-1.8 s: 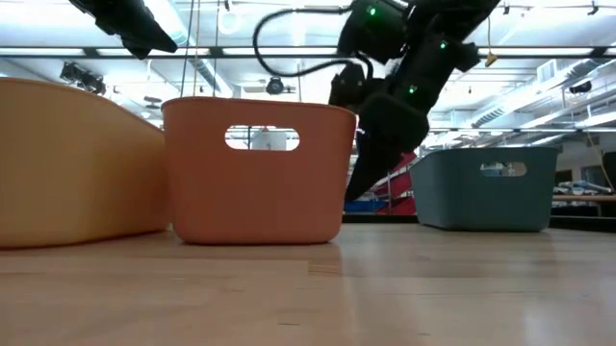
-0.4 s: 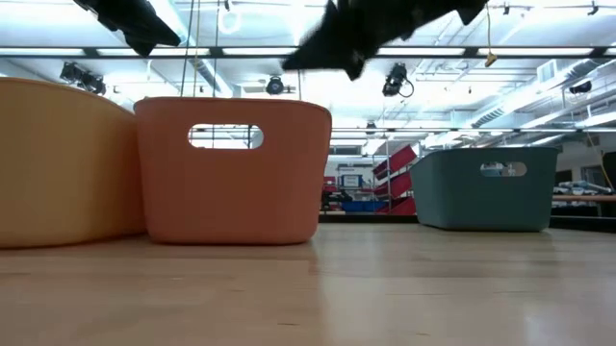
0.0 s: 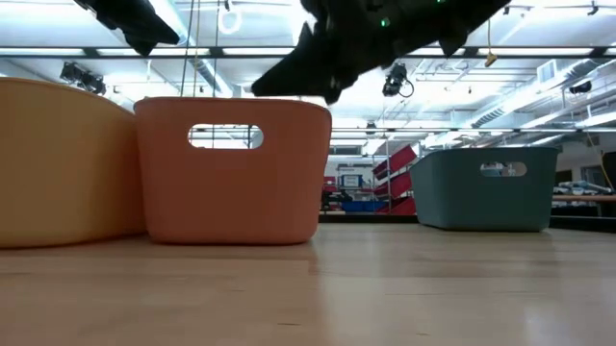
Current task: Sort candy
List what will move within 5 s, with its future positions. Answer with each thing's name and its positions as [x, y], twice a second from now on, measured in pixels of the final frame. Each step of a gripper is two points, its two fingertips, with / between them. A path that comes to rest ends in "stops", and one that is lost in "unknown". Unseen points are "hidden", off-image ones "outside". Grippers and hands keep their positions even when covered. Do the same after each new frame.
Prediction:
robot's right gripper: [254, 91]/[254, 91] [258, 103]/[258, 103] [266, 55]/[266, 55] [264, 86]/[264, 86] [275, 112]/[275, 112] [278, 116]/[278, 116] [273, 109]/[273, 109] [264, 128]/[264, 128] [250, 127]/[250, 127] [239, 110]/[239, 110] [233, 103]/[233, 103]

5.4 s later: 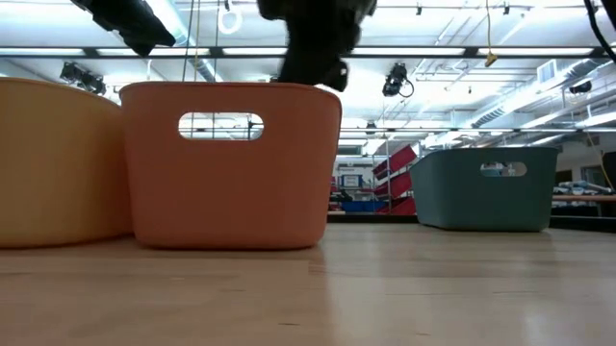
orange plastic bin: [230, 165] [230, 165] [229, 165] [216, 165] stops
teal plastic bin: [482, 188] [482, 188] [482, 188] [482, 188] [482, 188] [482, 188] [482, 188] [480, 188] [473, 187] [453, 185] [448, 181]
robot's right gripper: [275, 102]/[275, 102] [336, 139]/[336, 139] [333, 200]/[333, 200] [318, 195]/[318, 195] [381, 188]/[381, 188] [426, 127]/[426, 127] [431, 158]/[431, 158] [435, 188]/[435, 188] [418, 182]/[418, 182] [395, 169]/[395, 169] [387, 152]/[387, 152]

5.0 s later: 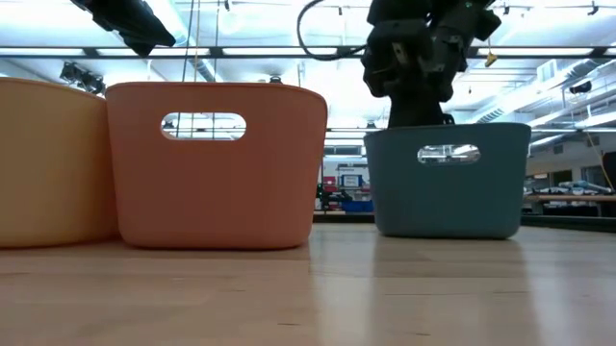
teal plastic bin: [448, 181] [459, 176] [473, 172] [474, 171] [474, 171] [470, 171] [454, 171] [437, 172] [419, 172] [413, 172] [413, 171]
robot's right gripper: [387, 152]/[387, 152] [407, 141]/[407, 141] [432, 131]/[432, 131] [429, 143]/[429, 143] [422, 155]/[422, 155] [477, 130]/[477, 130] [545, 189]/[545, 189] [490, 200]/[490, 200] [461, 194]/[461, 194] [464, 194]/[464, 194] [477, 197]/[477, 197]

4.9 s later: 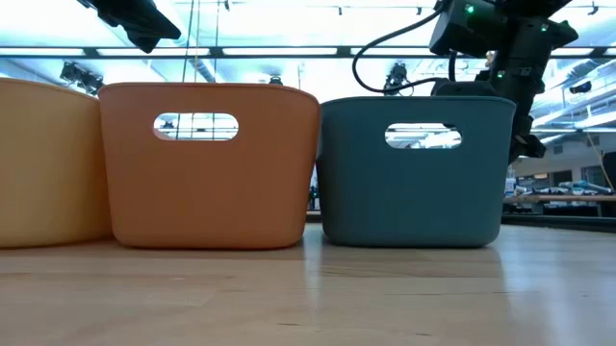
robot's left gripper: [178, 36]/[178, 36] [174, 41]/[174, 41] [138, 84]/[138, 84] [140, 104]/[140, 104] [160, 92]/[160, 92] [165, 88]/[164, 88] stops
robot's right gripper: [470, 195]/[470, 195] [495, 198]/[495, 198] [446, 169]/[446, 169] [421, 143]/[421, 143] [374, 150]/[374, 150] [366, 157]/[366, 157] [367, 159]/[367, 159] [380, 164]/[380, 164] [463, 168]/[463, 168] [489, 174]/[489, 174] [483, 199]/[483, 199]

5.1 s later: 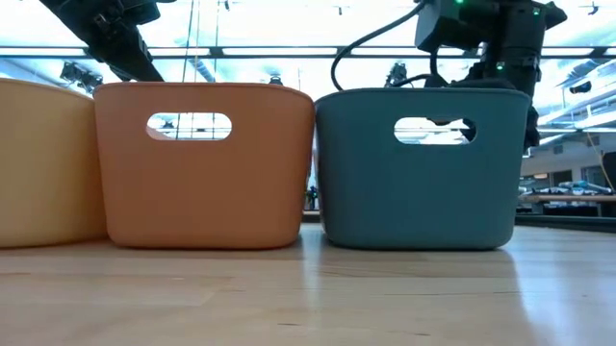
orange plastic bin: [204, 165] [204, 165] [187, 165] [175, 165] stops
teal plastic bin: [421, 169] [434, 167] [414, 167] [398, 167] [398, 167] [398, 167] [398, 167] [398, 167] [398, 167] [398, 167] [392, 168]
yellow plastic bin: [65, 164] [65, 164] [54, 165] [46, 166] stops
robot's left gripper: [164, 89]/[164, 89] [162, 90]/[162, 90] [160, 91]/[160, 91] [158, 91]/[158, 91] [122, 107]/[122, 107] [92, 137]/[92, 137] [107, 133]/[107, 133] [114, 143]/[114, 143] [124, 135]/[124, 135] [128, 133]/[128, 133] [124, 132]/[124, 132]
robot's right gripper: [484, 199]/[484, 199] [501, 176]/[501, 176] [461, 175]/[461, 175] [479, 172]/[479, 172] [468, 95]/[468, 95] [502, 82]/[502, 82] [505, 84]/[505, 84] [500, 84]/[500, 84] [511, 91]/[511, 91] [549, 125]/[549, 125] [507, 167]/[507, 167]

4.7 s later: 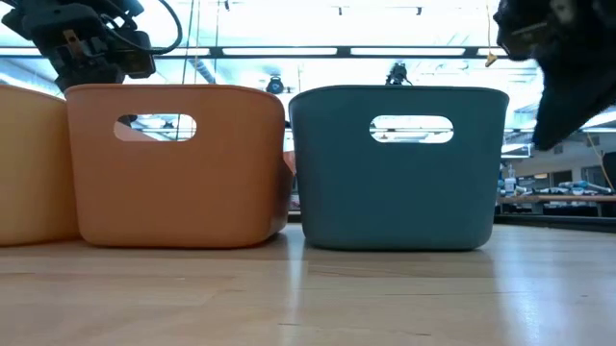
teal plastic bin: [398, 167] [387, 168] stops
robot's left gripper: [127, 133]/[127, 133] [123, 132]/[123, 132] [123, 132]/[123, 132] [125, 133]/[125, 133] [126, 135]/[126, 135] [129, 136]/[129, 136] [126, 138]/[126, 138] [132, 113]/[132, 113] [167, 56]/[167, 56] outside outside
robot's right gripper: [539, 148]/[539, 148] [487, 162]/[487, 162] [501, 182]/[501, 182] [465, 191]/[465, 191] [425, 181]/[425, 181] [417, 180]/[417, 180] [444, 176]/[444, 176] [419, 112]/[419, 112] [383, 14]/[383, 14] [386, 11]/[386, 11] outside

